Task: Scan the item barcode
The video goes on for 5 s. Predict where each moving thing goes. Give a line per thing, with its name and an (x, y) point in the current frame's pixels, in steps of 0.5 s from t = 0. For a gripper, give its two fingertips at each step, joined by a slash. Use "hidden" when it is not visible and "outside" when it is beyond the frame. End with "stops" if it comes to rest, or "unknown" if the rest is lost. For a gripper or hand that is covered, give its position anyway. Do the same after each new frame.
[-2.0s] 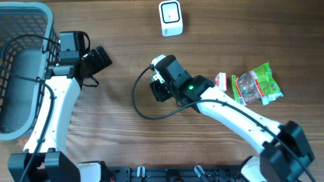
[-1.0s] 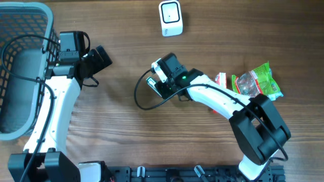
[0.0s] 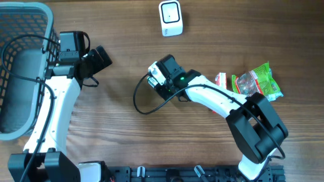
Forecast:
small green and white box: (158, 87) (159, 87) (160, 87) (162, 87) (170, 85) (173, 81) (173, 81) (173, 81) (174, 80) (177, 79) hidden
right gripper: (164, 98)/(156, 87) (164, 96)/(160, 86) (165, 95)/(164, 86) (166, 93)/(169, 85) (170, 90)/(175, 84) (177, 88)/(173, 78) (180, 86)/(176, 76) (179, 89)/(175, 80) (182, 88)/(179, 77) (183, 89)/(178, 76) (173, 92)/(167, 80)

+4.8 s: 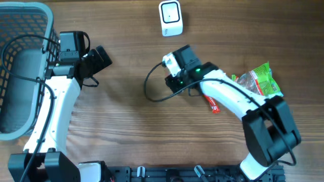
small green and white box: hidden (174, 78) (170, 78) (169, 20) (174, 18) (179, 20) (214, 57) (212, 86) stops
right gripper: (173, 91)/(167, 79) (174, 93)/(169, 82) (170, 86)/(173, 80) (164, 22)/(167, 17) (172, 24)/(171, 18) (180, 30)/(177, 23) (214, 66)/(214, 56) (209, 81)/(208, 67) (211, 72)/(210, 56) (212, 66)/(211, 48) (212, 66)/(211, 48)

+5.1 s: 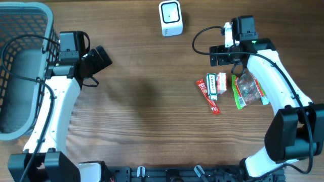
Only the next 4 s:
left gripper: (100, 48)/(110, 63) (100, 48)/(110, 63) (100, 48)/(110, 63) (100, 48)/(110, 63) (100, 48)/(110, 63) (83, 75)/(100, 82) (55, 120)/(82, 113) (68, 111)/(95, 104) (83, 97)/(108, 92)
right gripper: (212, 66)/(211, 48) (219, 71)/(225, 55) (245, 91)/(276, 83) (241, 94)/(276, 90) (229, 92)/(258, 90) (227, 93)/(256, 91) stops

